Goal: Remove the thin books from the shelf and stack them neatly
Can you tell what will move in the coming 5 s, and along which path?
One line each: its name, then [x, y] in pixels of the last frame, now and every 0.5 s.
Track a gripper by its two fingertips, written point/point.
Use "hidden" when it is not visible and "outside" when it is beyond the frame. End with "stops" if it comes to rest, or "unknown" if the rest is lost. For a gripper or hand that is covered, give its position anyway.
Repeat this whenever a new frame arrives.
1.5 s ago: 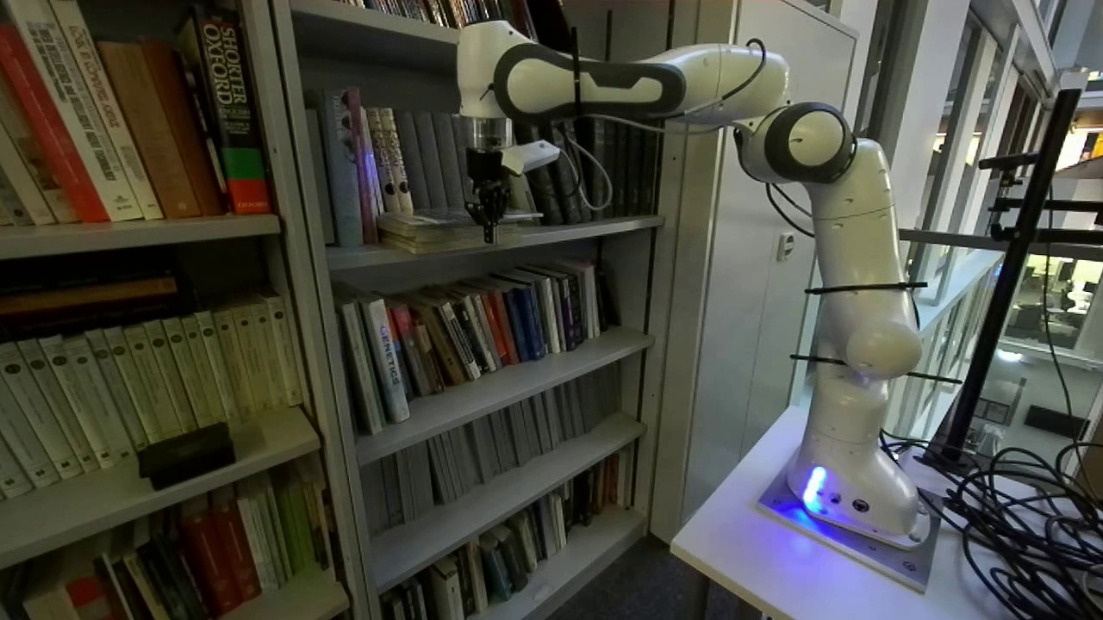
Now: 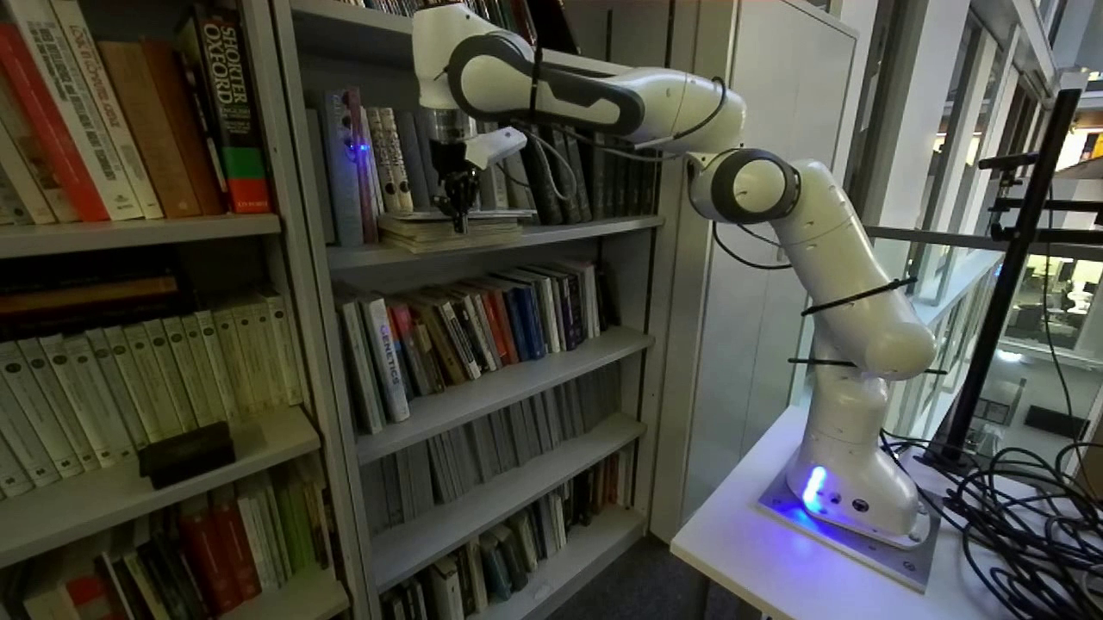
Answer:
gripper: [463, 232]/[463, 232] [463, 237]/[463, 237] [463, 242]/[461, 244] [465, 226]/[452, 242] [481, 184]/[461, 203] [513, 180]/[493, 201] [533, 198]/[516, 217] [530, 198]/[524, 202] [537, 197]/[536, 197] [528, 199]/[521, 201] [530, 200]/[517, 204]

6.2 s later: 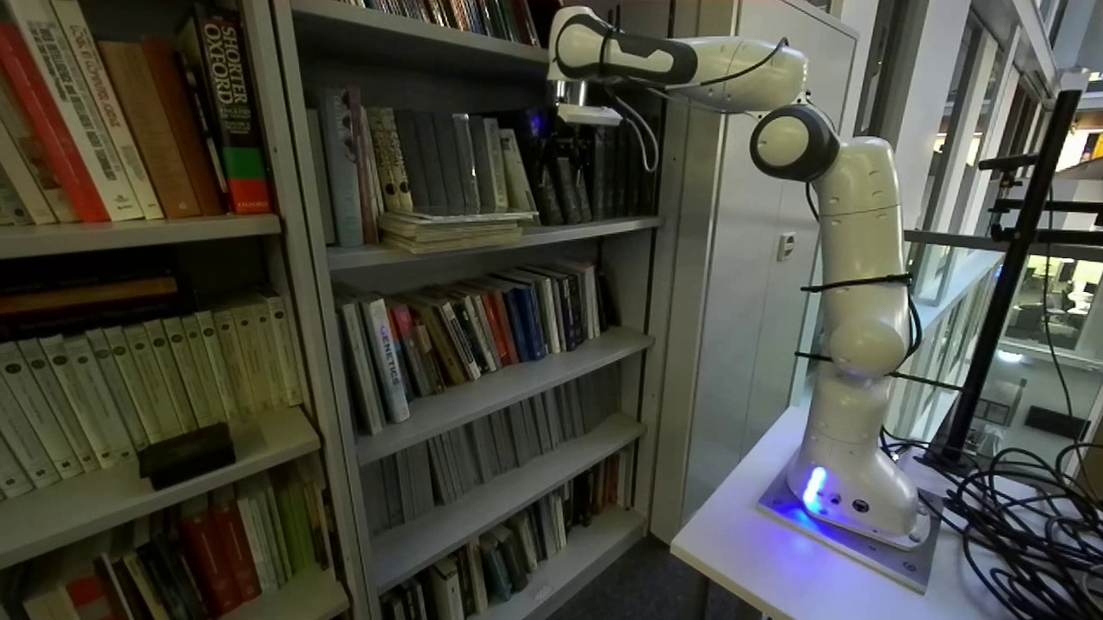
gripper: [574, 185]/[543, 186] [586, 192]/[559, 193] [594, 197]/[567, 197] [583, 192]/[558, 191] [588, 190]/[565, 188] [588, 220]/[567, 220] [574, 222]/[566, 222] [561, 216]/[561, 216] [554, 218]/[553, 218] [544, 219]/[544, 219] [536, 220]/[536, 221]

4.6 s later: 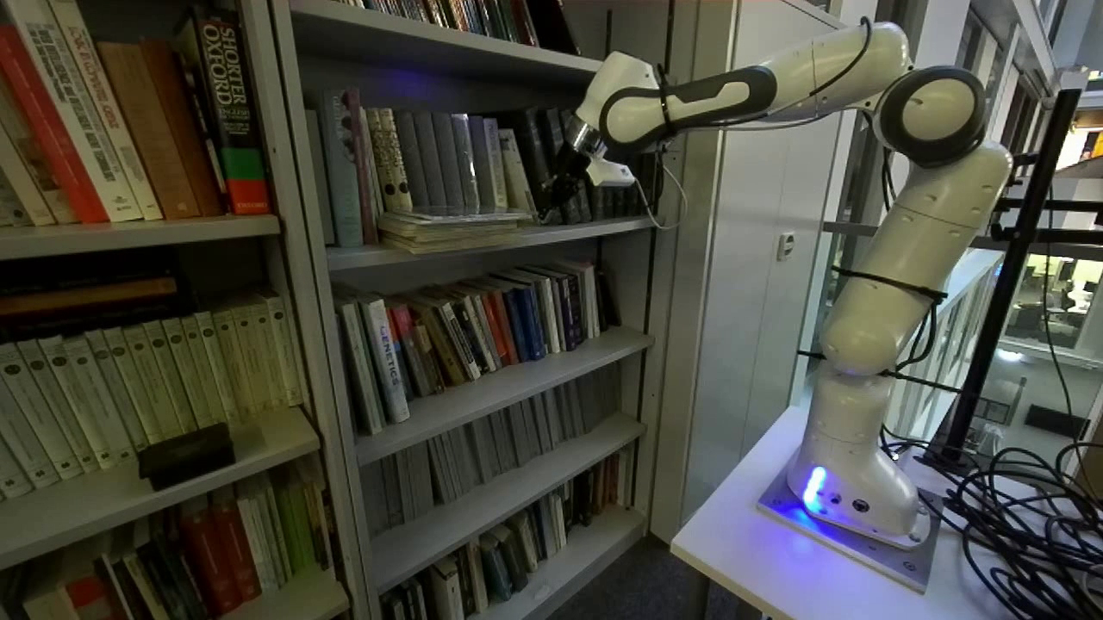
gripper: [542, 219]/[542, 219] [536, 221]/[536, 221] [547, 213]/[547, 213] [547, 206]/[546, 206] [542, 209]/[542, 209] [538, 209]/[538, 209] [535, 210]/[535, 210] [532, 210]/[532, 210] [537, 209]/[536, 209] [567, 221]/[567, 221] [598, 239]/[598, 239]

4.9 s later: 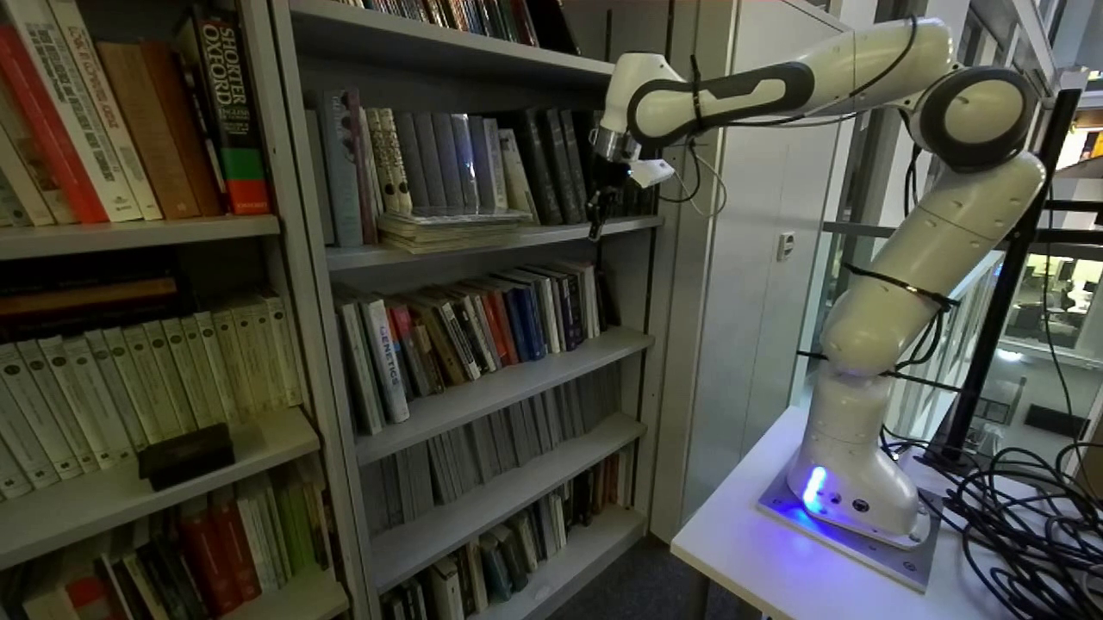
gripper: [593, 238]/[593, 238] [591, 240]/[591, 240] [557, 256]/[557, 256] [538, 251]/[535, 257] [538, 244]/[530, 256] [519, 207]/[505, 223] [521, 214]/[506, 225] [528, 205]/[512, 214] [533, 215]/[517, 225] [524, 226]/[506, 236] [515, 227]/[497, 239]

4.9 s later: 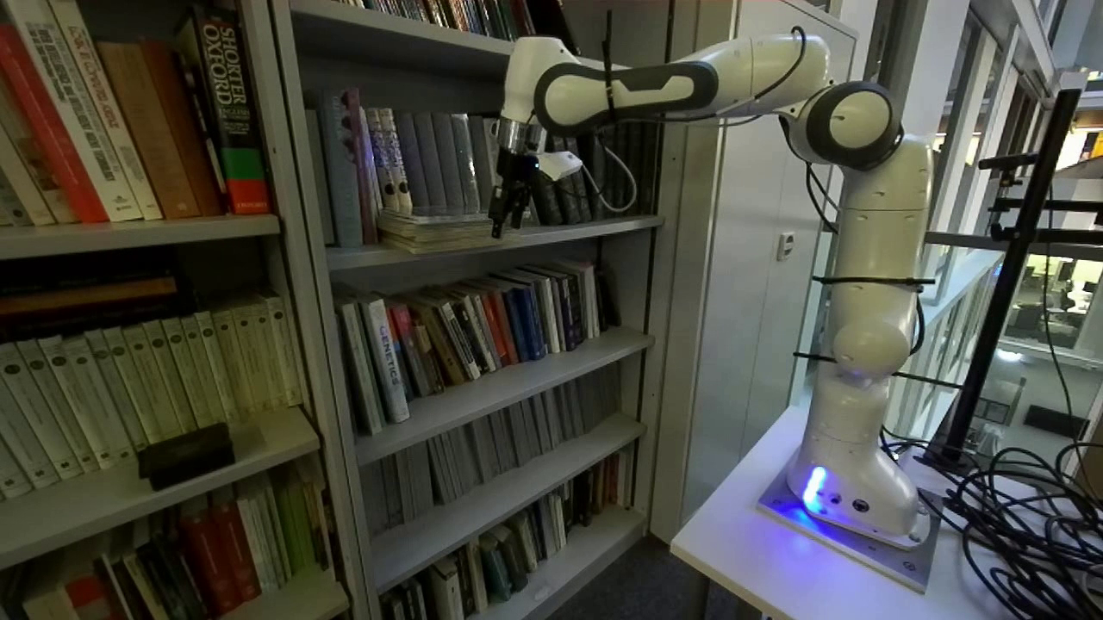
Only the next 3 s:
gripper: [515, 227]/[497, 239] [515, 227]/[498, 239] [517, 217]/[501, 227] [554, 194]/[538, 201] [587, 185]/[574, 191] [631, 205]/[618, 214] [631, 206]/[617, 215]

